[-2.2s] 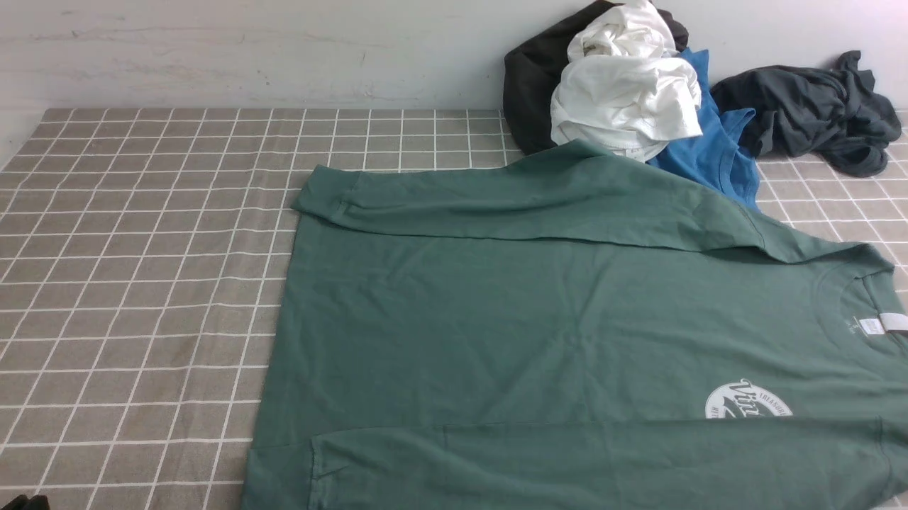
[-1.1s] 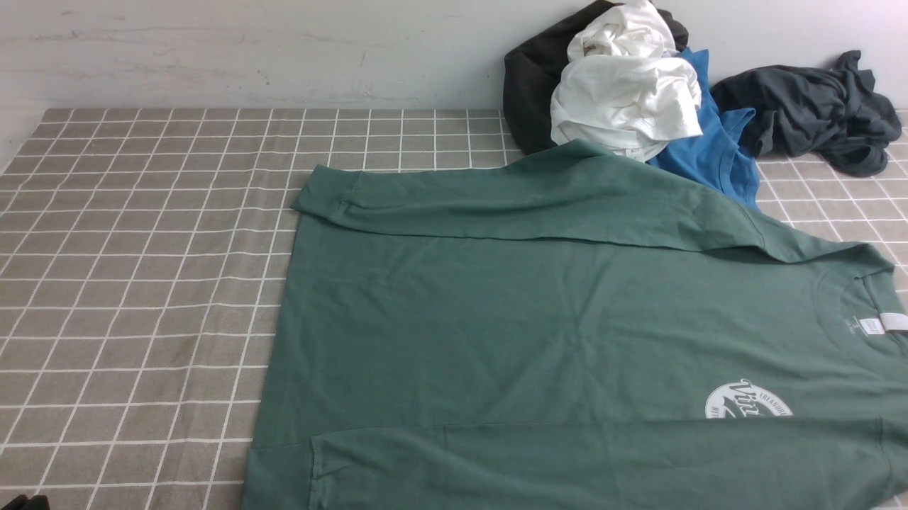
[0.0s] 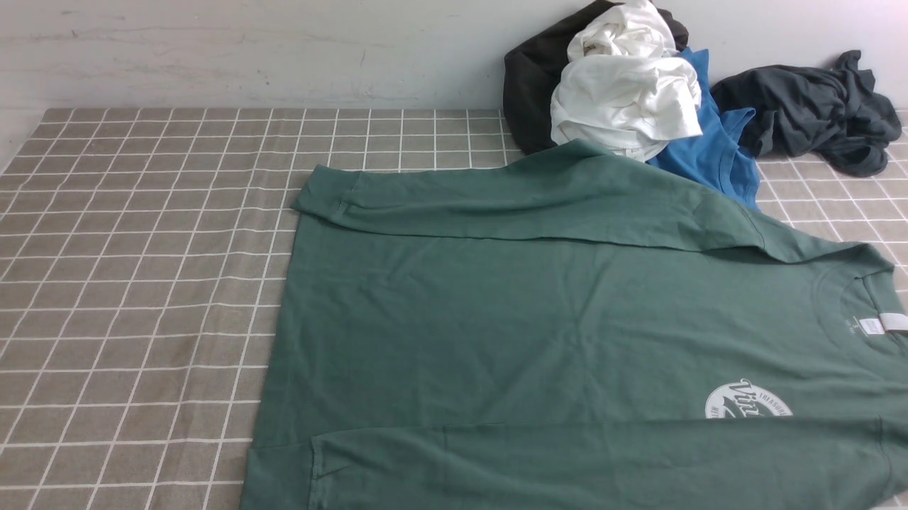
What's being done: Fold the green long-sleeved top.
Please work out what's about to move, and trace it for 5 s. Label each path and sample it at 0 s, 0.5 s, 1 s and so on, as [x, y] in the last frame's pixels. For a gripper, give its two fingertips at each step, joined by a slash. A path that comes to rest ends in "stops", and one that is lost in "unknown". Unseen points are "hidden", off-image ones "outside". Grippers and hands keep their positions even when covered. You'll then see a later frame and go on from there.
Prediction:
robot's left gripper: outside [143, 347]/[144, 347] [255, 475]/[292, 483] [259, 479]/[285, 481] [293, 354]/[294, 355] [321, 251]/[323, 251] [296, 199]/[331, 197] [314, 185]/[314, 185] [294, 188]/[315, 191] [317, 185]/[318, 185] [286, 151]/[286, 151]
robot's right gripper: outside outside [791, 400]/[792, 399] [780, 386]/[781, 386] [781, 385]/[782, 385] [783, 369]/[783, 369] [780, 331]/[780, 331] [780, 327]/[780, 327] [779, 331]/[780, 330] stops

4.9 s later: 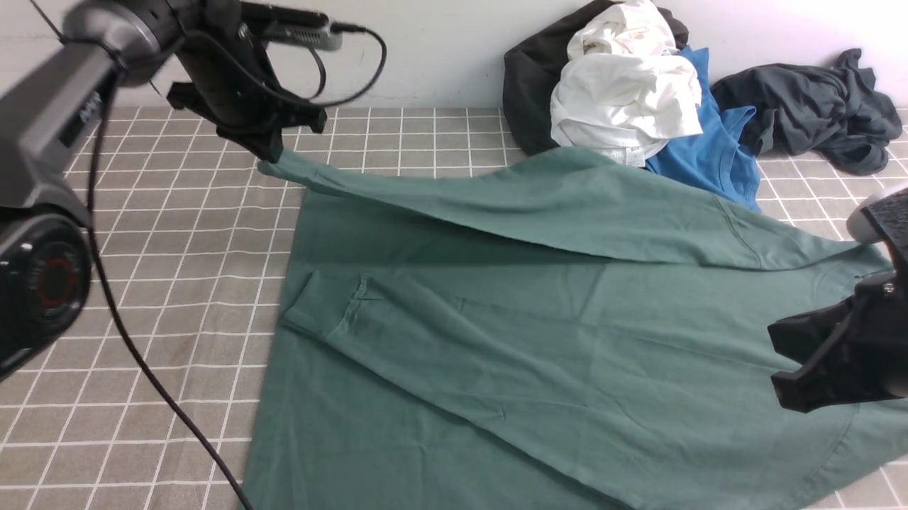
green long-sleeved top: [566, 346] [565, 356] [565, 356] [565, 356] [565, 357] [565, 358] [563, 358] [559, 332] [560, 279] [566, 257] [567, 258]
robot's left gripper: [286, 152]/[286, 152] [261, 327]/[269, 329] [277, 437]/[312, 487] outside outside outside outside [258, 421]/[260, 422] [301, 172]/[303, 173] [315, 159]/[319, 160] [270, 150]/[314, 156]
robot's right gripper: [783, 337]/[783, 337] [776, 341]/[777, 341] [769, 379]/[770, 378] [730, 383]/[731, 382] [740, 383]/[741, 382] [869, 492]/[863, 429] [858, 505]/[845, 464] [868, 433]/[869, 431] [789, 226]/[790, 225] [729, 192]/[732, 190] [727, 161]/[760, 144]

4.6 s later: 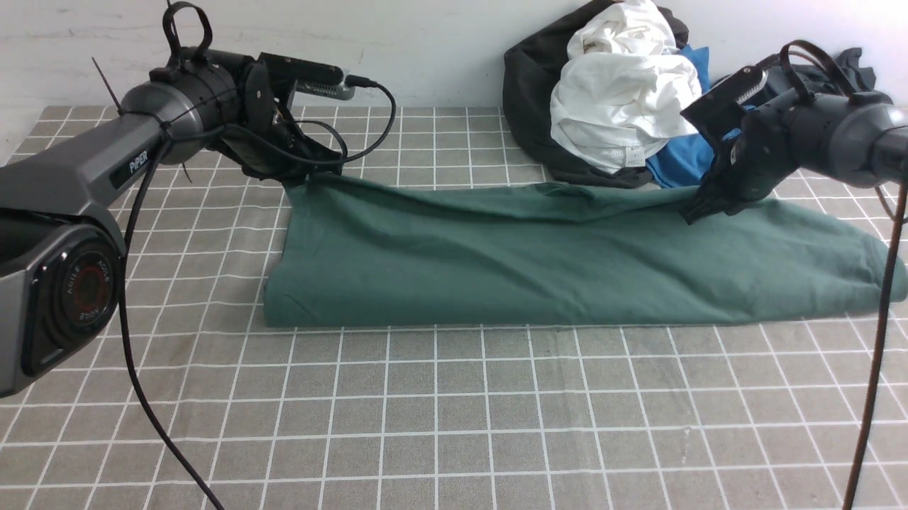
green long-sleeved top: [567, 258] [567, 258] [567, 256] [567, 252] [567, 252] [567, 252] [567, 251] [566, 251] [625, 239] [584, 257] [545, 270]
robot's left gripper: [301, 172]/[315, 174] [279, 146]/[315, 153] [341, 179]/[341, 179] [304, 111]/[304, 111] [402, 230]/[402, 230] [406, 262]/[406, 262] [337, 103]/[337, 103] [197, 294]/[197, 294] outside [52, 488]/[52, 488] [54, 489]/[54, 489]
robot's right gripper: [719, 202]/[730, 194] [700, 160]/[721, 150] [583, 197]/[583, 197] [622, 109]/[624, 109] [540, 216]/[542, 215] [589, 132]/[595, 132] [820, 163]/[851, 158] [831, 288]/[879, 297] outside [523, 165]/[527, 164] [392, 211]/[427, 194]

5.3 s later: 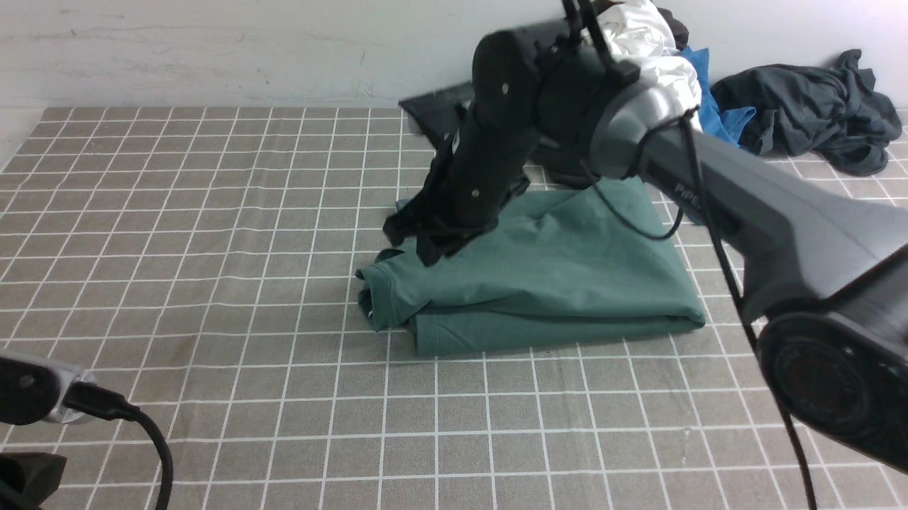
robot's left gripper: [54, 479]/[54, 479] outside outside outside outside outside outside [15, 463]/[15, 463] outside outside outside
robot's right gripper: [418, 255]/[434, 248] [372, 137]/[372, 137] [643, 125]/[643, 125] [791, 399]/[791, 399] [854, 502]/[855, 502] outside stops

